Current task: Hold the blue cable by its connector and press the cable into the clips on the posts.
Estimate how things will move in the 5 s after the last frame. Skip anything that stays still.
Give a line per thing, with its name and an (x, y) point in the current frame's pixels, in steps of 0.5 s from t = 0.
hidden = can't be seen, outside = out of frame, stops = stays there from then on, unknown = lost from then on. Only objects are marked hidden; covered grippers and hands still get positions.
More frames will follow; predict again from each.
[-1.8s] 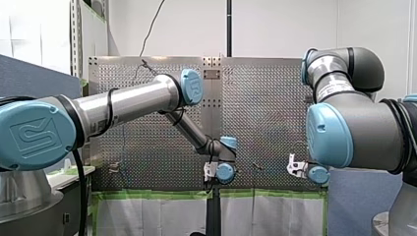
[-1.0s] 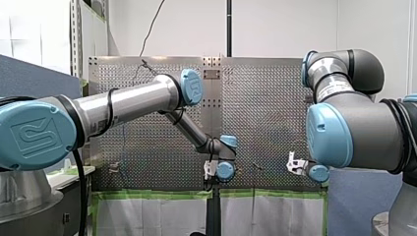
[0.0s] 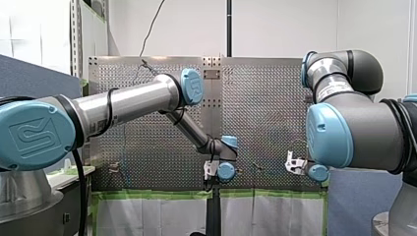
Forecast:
robot's left gripper: (231, 167) (232, 170) (239, 169) (247, 172) (257, 171) (258, 166) (258, 167) (256, 168) (253, 171) stops
robot's right gripper: (299, 163) (299, 164) (299, 164) (298, 164) (297, 164) (297, 165) (296, 165) (296, 165) (295, 166) (294, 169) (293, 177)

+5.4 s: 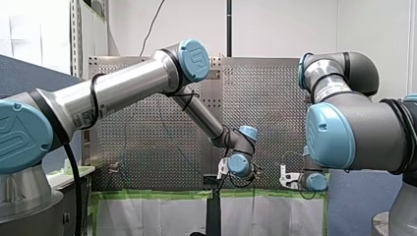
robot's left gripper: (251, 174) (252, 174) (253, 174) (253, 176) (255, 175) (257, 165) (253, 165) (247, 166) (248, 164) (240, 168) (239, 174)

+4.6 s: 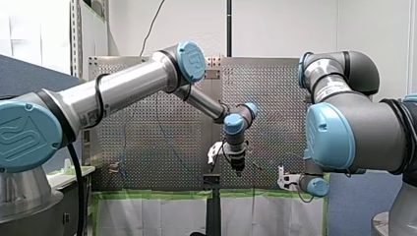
robot's left gripper: (239, 170) (240, 173) (240, 179) (245, 181) (243, 179) (242, 189) (242, 186) (242, 189) (240, 189) (237, 192) (240, 198)

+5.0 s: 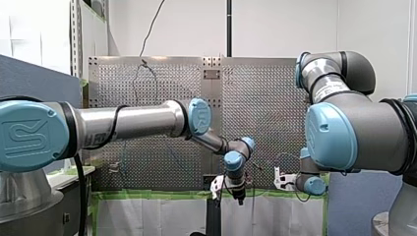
robot's left gripper: (240, 198) (237, 197) (232, 203) (232, 202) (244, 198) (250, 195) (245, 182) (249, 168) (253, 169) (251, 181) (247, 182)
robot's right gripper: (283, 179) (282, 179) (282, 179) (282, 179) (282, 179) (282, 179) (283, 179) (286, 179) (290, 178) (290, 179) (291, 174)

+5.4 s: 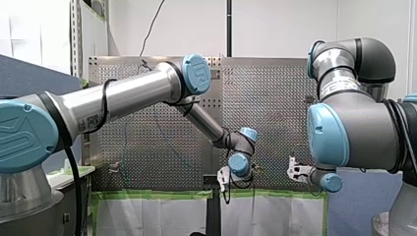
blue cable: (163, 133) (163, 133) (164, 133) (164, 133) (165, 133) (166, 133) (168, 133) (171, 132) (174, 130) stops
robot's left gripper: (248, 176) (245, 173) (245, 171) (245, 171) (243, 170) (244, 168) (245, 176) (240, 177) (241, 170) (237, 166) (238, 165)
robot's right gripper: (295, 169) (297, 166) (296, 164) (293, 162) (293, 161) (293, 160) (293, 161) (295, 160) (299, 158) (302, 156) (304, 156)

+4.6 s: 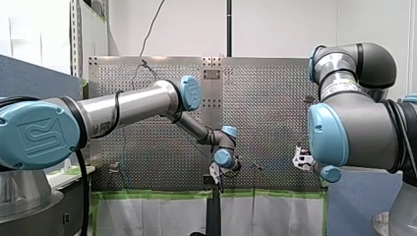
robot's left gripper: (237, 166) (239, 165) (241, 170) (247, 162) (250, 165) (257, 167) (256, 168) stops

